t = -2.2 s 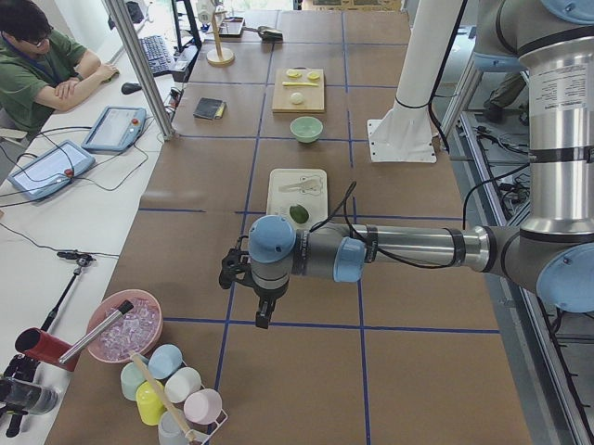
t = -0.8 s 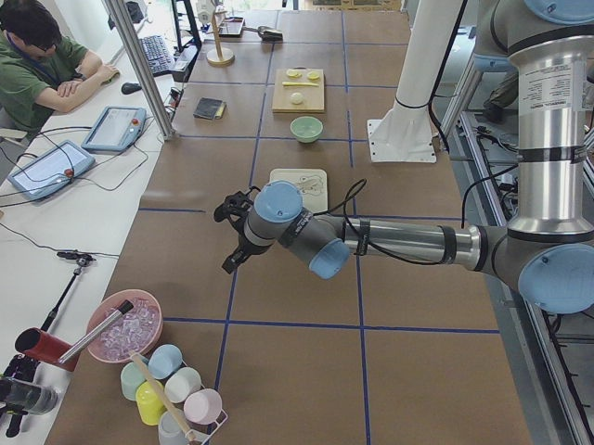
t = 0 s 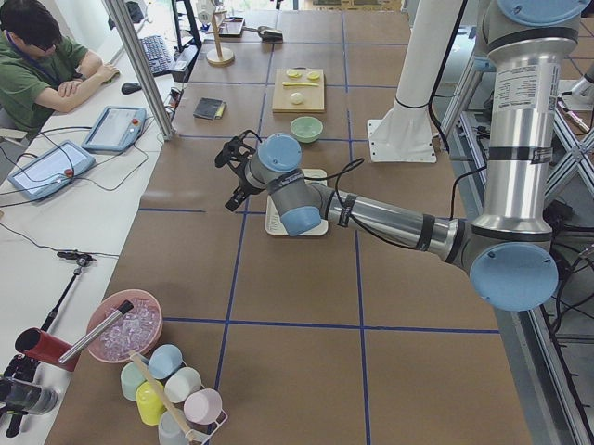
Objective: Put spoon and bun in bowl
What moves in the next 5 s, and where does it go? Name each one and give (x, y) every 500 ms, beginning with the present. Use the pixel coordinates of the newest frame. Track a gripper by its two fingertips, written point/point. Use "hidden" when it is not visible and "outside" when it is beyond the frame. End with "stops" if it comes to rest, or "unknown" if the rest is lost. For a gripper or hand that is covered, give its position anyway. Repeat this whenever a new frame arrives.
white spoon: hidden (300, 184) (300, 184) (300, 184) (300, 184) (300, 184) (300, 182) (298, 174) (293, 148) (296, 142) (300, 136)
robot's left gripper: (235, 197)/(251, 176) (252, 181)/(262, 162) (278, 175)/(280, 158) (286, 186)/(284, 170) (289, 192)/(287, 178) (291, 193)/(290, 180) (291, 189)/(291, 184) (291, 178)/(291, 176) (285, 151)/(284, 148) (287, 135)/(285, 132) (294, 133)/(292, 129)

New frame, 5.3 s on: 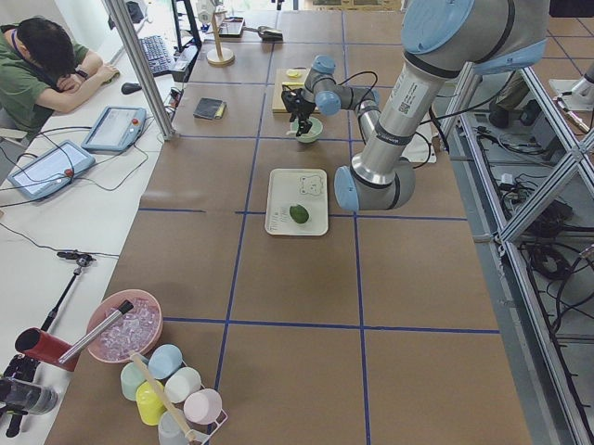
white round bun: hidden hidden (296, 97) (296, 97) (296, 97) (296, 97) (297, 100) (300, 108) (303, 116) (308, 124) (314, 130)
robot's left gripper: (297, 136)/(292, 124) (286, 142)/(289, 126) (238, 186)/(253, 171) (225, 277)/(244, 253) (256, 317)/(269, 285) (258, 315)/(270, 283) (257, 315)/(270, 282) (257, 314)/(270, 282) (257, 312)/(269, 280) (255, 309)/(268, 277) (254, 305)/(268, 274)
robot's right gripper: (282, 14)/(277, 7) (283, 20)/(276, 13) (277, 34)/(271, 28) (279, 62)/(275, 55) (296, 88)/(292, 78) (301, 99)/(298, 91) (303, 103)/(300, 95) (303, 102)/(302, 100) (301, 108)/(301, 107) (309, 129)/(308, 125) (306, 125)/(303, 113)

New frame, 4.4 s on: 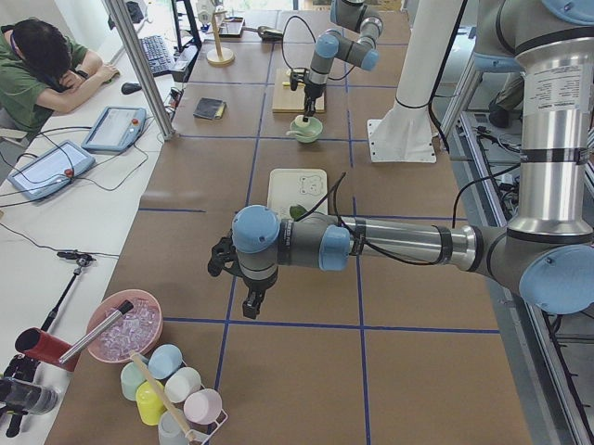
robot's left gripper: (256, 310)/(269, 278) (255, 306)/(268, 274) (258, 311)/(271, 278) (265, 318)/(276, 285) stops
robot's right gripper: (307, 125)/(306, 122) (310, 130)/(307, 119) (282, 98)/(279, 86) (259, 45)/(253, 35) (270, 20)/(264, 11) (291, 15)/(287, 6) (296, 15)/(294, 8) stops

